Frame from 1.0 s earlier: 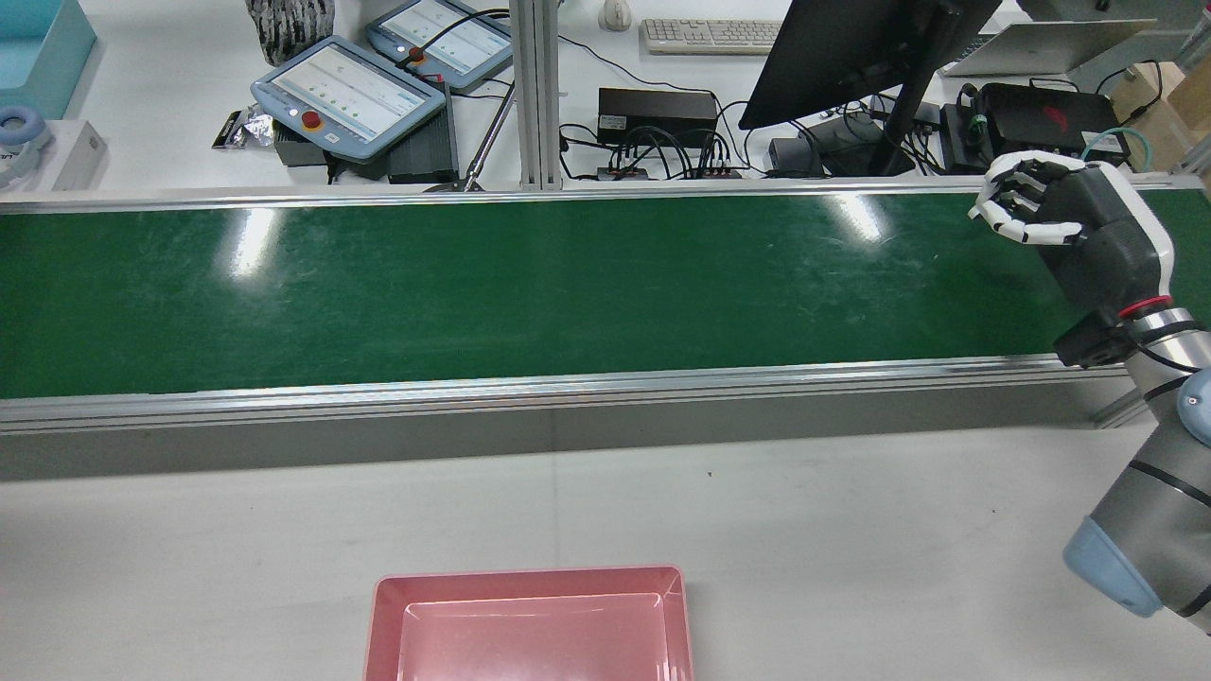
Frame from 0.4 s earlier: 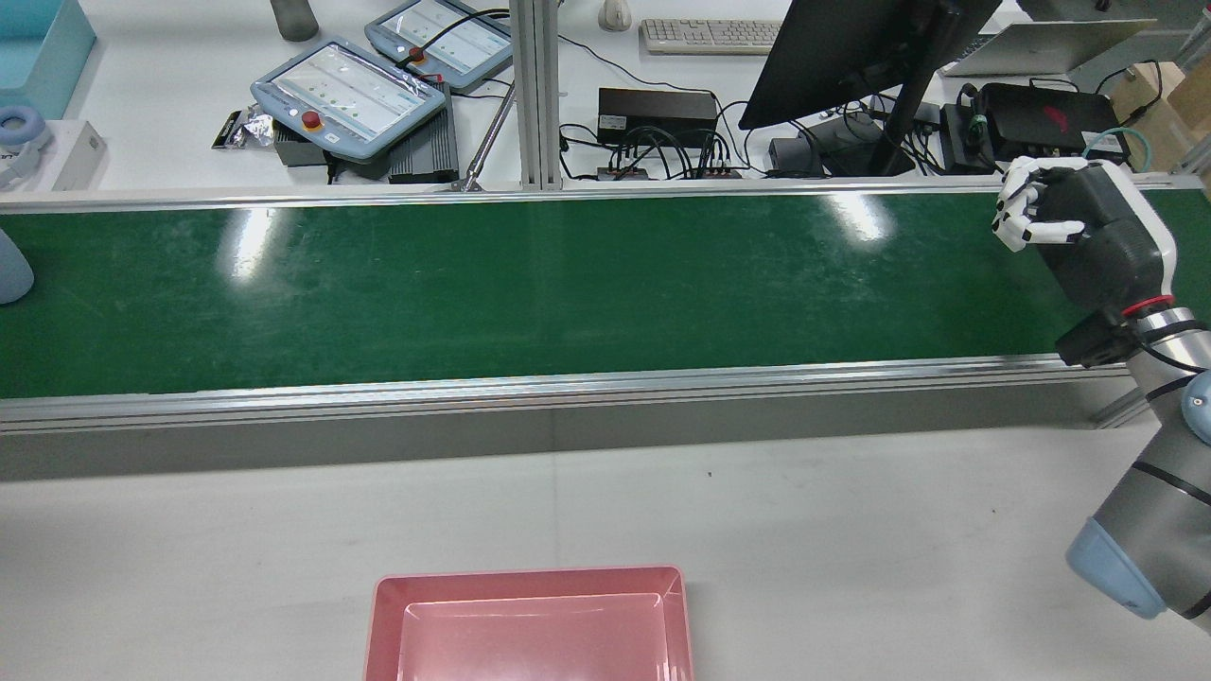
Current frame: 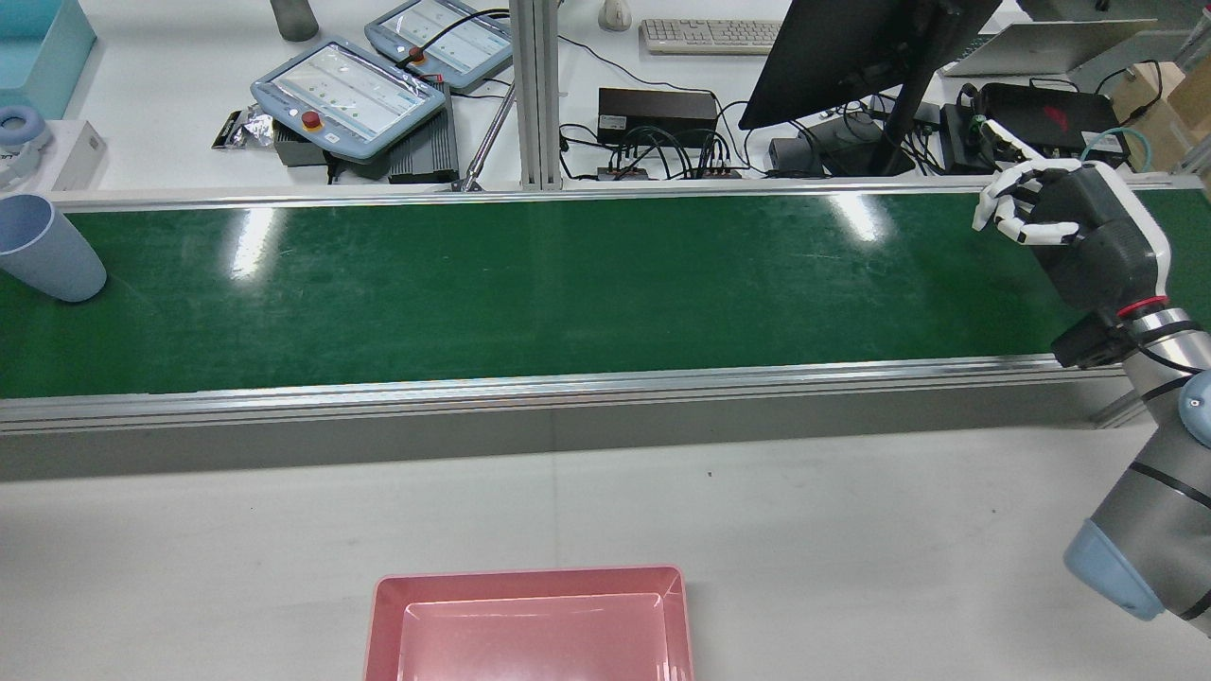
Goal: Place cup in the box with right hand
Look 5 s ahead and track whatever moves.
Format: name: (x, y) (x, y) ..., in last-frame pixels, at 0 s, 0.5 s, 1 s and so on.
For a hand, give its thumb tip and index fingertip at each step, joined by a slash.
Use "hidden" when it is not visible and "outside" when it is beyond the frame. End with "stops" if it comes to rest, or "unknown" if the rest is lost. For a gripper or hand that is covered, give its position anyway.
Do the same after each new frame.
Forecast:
blue plastic cup: (45, 246) (162, 241) (275, 238) (386, 234) (495, 232) (603, 229) (711, 226) (815, 224) (904, 222) (984, 220) (1064, 218)
right five-fingered robot hand: (1001, 206)/(976, 227) (986, 206)/(973, 169) (964, 234)/(968, 159) (954, 253)/(964, 161) (954, 256)/(962, 163) (956, 252)/(963, 165) (962, 255)/(969, 167) (967, 262)/(969, 173) (983, 255)/(981, 182) (1006, 242)/(1005, 192) (1030, 229)/(1030, 203)

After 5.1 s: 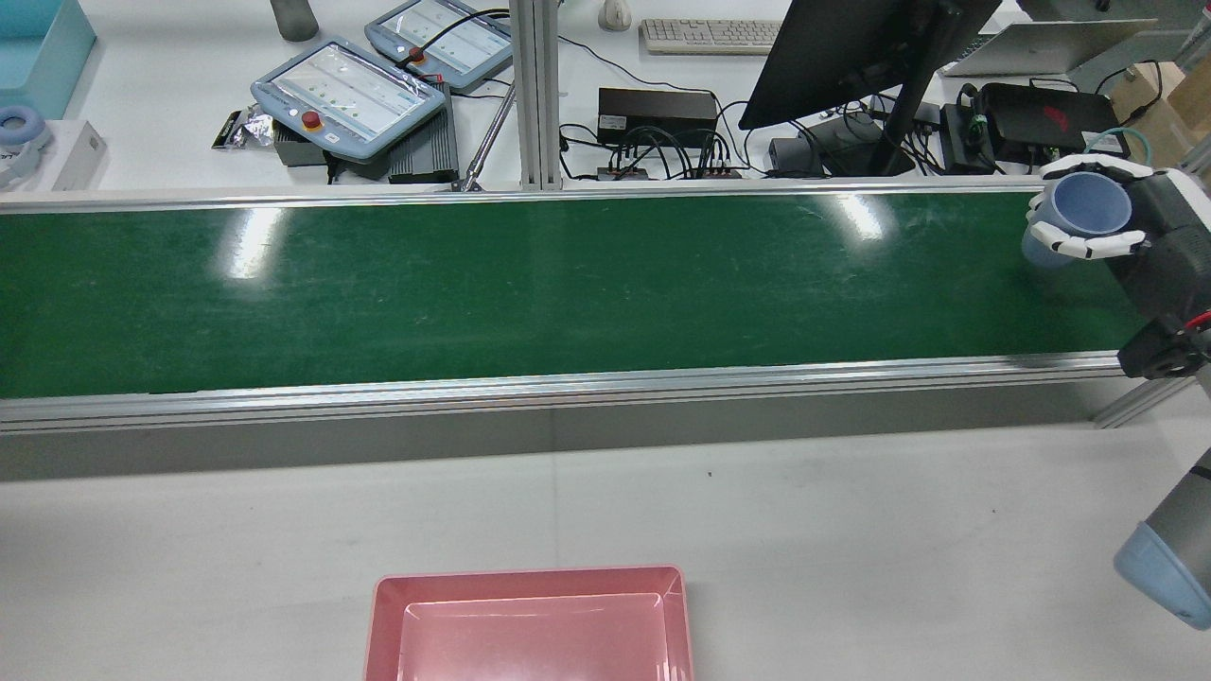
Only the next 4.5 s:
blue plastic cup: (1075, 218) (1081, 202) (923, 203) (722, 340) (592, 501) (565, 572) (543, 612) (509, 648) (490, 658) (487, 653)
right five-fingered robot hand: (1033, 227)/(1033, 204) (1035, 199)/(1039, 178) (877, 196)/(877, 176) (672, 351)/(685, 329) (541, 539)/(553, 512) (511, 617)/(483, 549) (502, 650)/(455, 525) (493, 672)/(451, 482) (582, 526)/(550, 361) (807, 311)/(792, 190)

